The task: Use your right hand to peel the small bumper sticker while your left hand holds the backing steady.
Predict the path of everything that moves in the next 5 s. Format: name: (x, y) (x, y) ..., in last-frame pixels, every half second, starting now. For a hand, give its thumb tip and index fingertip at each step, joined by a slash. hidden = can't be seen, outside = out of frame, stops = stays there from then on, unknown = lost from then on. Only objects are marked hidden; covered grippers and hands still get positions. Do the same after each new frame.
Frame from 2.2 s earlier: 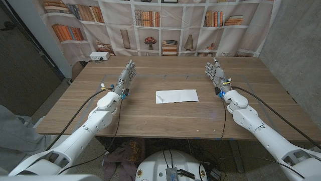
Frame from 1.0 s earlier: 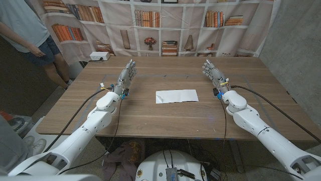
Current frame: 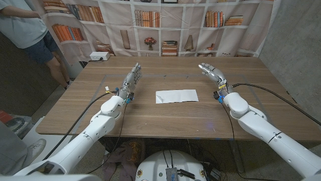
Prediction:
left robot hand: (137, 63)/(140, 65) (134, 63)/(137, 66) (133, 63)/(136, 66) (131, 63)/(135, 65) (131, 62)/(134, 65) (131, 63)/(134, 65) (130, 63)/(134, 65) (131, 63)/(134, 66) (131, 64)/(134, 66) (129, 64)/(133, 66) (126, 63)/(129, 65)
right robot hand: (199, 65)/(202, 63) (192, 67)/(196, 64) (185, 70)/(190, 65) (180, 73)/(184, 66) (177, 76)/(180, 68) (174, 78)/(177, 71) (171, 81)/(174, 73) (167, 85)/(171, 76) (165, 88)/(168, 79) (162, 91)/(166, 81) (160, 93)/(165, 83)
bystander's hand: (38, 15)/(41, 18) (43, 40)/(48, 44) (37, 44)/(42, 48) (37, 23)/(40, 27) (36, 24)/(39, 27) (34, 35)/(38, 38) (32, 46)/(36, 49) (26, 52)/(30, 57) (26, 52)/(31, 57) (25, 53)/(31, 56) (22, 54)/(27, 57)

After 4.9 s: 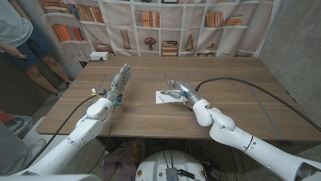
right robot hand: (160, 93)/(165, 82) (157, 94)/(164, 84) (156, 95)/(162, 85) (155, 96)/(161, 86) (154, 97)/(161, 87) (154, 98)/(161, 88) (155, 98)/(160, 90) (155, 99)/(160, 91) (156, 99)/(160, 92) (157, 99)/(160, 93) (159, 100)/(160, 94)

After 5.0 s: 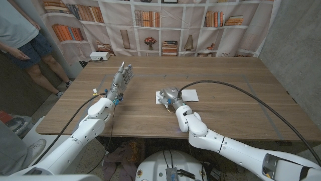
yellow bumper sticker with white back: (177, 96) (177, 97) (178, 98) (180, 95) (182, 91) (183, 88) (184, 85) (182, 81) (179, 79) (177, 78) (175, 78)
white backing paper: (177, 96) (177, 97) (178, 98) (180, 95) (182, 91) (183, 88) (184, 85) (182, 81) (179, 79) (177, 78) (175, 78)
left robot hand: (123, 62)/(130, 64) (123, 61)/(131, 64) (125, 61)/(132, 64) (126, 60)/(132, 63) (127, 60)/(133, 62) (130, 59)/(134, 62) (135, 60)/(138, 62) (141, 63)/(144, 65) (146, 65)/(149, 67) (151, 66)/(154, 69) (153, 67)/(157, 72)
right robot hand: (159, 100)/(160, 94) (160, 100)/(159, 94) (160, 100)/(159, 95) (163, 94)/(161, 89) (166, 88)/(164, 83) (168, 83)/(167, 77) (170, 78)/(169, 72) (170, 74)/(169, 67) (169, 73)/(168, 66) (167, 73)/(166, 66) (165, 73)/(165, 67)
bystander's hand: (26, 54)/(30, 59) (26, 54)/(30, 59) (26, 54)/(30, 59) (26, 54)/(30, 59) (26, 54)/(30, 59) (26, 54)/(30, 59) (26, 54)/(30, 59) (26, 54)/(30, 59) (25, 55)/(30, 59) (24, 55)/(29, 60) (19, 55)/(23, 61)

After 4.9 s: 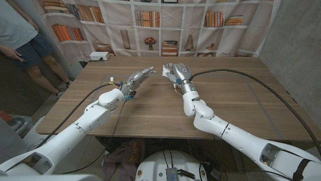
white backing paper: (176, 78) (175, 78) (174, 78) (173, 78) (173, 78) (172, 78) (172, 78) (171, 79) (170, 80) (170, 80) (167, 78)
left robot hand: (153, 67)/(156, 72) (154, 68)/(158, 73) (157, 69)/(160, 74) (159, 71)/(161, 74) (161, 72)/(163, 73) (162, 74)/(165, 72) (162, 75)/(165, 72) (162, 76)/(164, 72) (161, 76)/(163, 72) (160, 76)/(161, 72) (159, 75)/(160, 71)
bystander's hand: (21, 55)/(25, 61) (13, 57)/(18, 61) (7, 48)/(10, 51) outside outside (2, 28)/(5, 30) stops

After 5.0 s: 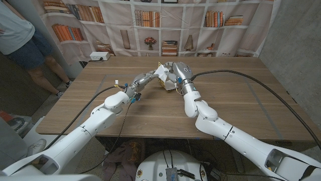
yellow bumper sticker with white back: (170, 77) (168, 76) (167, 76) (168, 75) (170, 73) (171, 72) (174, 70) (177, 68) (180, 65) (183, 63) (186, 61)
white backing paper: (167, 78) (165, 77) (162, 76) (162, 76) (161, 75) (161, 74) (161, 73) (160, 71) (157, 68) (154, 68) (151, 68)
left robot hand: (159, 75)/(160, 71) (157, 75)/(159, 71) (157, 74)/(158, 71) (156, 74)/(158, 71) (155, 75)/(157, 71) (155, 75)/(156, 71) (154, 75)/(154, 71) (151, 75)/(151, 71) (148, 73)/(148, 69) (141, 74)/(140, 70) (135, 74)/(133, 70)
right robot hand: (166, 72)/(164, 66) (168, 71)/(165, 65) (169, 70)/(167, 64) (171, 69)/(170, 63) (174, 68)/(173, 62) (176, 67)/(176, 62) (180, 66)/(180, 60) (186, 63)/(186, 58) (192, 60)/(192, 55) (198, 58)/(198, 52) (203, 56)/(204, 51)

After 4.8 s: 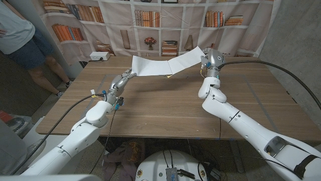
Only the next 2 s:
yellow bumper sticker with white back: (186, 61) (188, 61) (190, 61) (194, 63) (198, 66)
white backing paper: (151, 68) (151, 69) (150, 70) (146, 78) (139, 90)
left robot hand: (136, 74)/(135, 70) (133, 74)/(131, 70) (130, 74)/(127, 70) stops
right robot hand: (202, 56)/(203, 51) (205, 56)/(205, 50) (207, 55)/(208, 50) stops

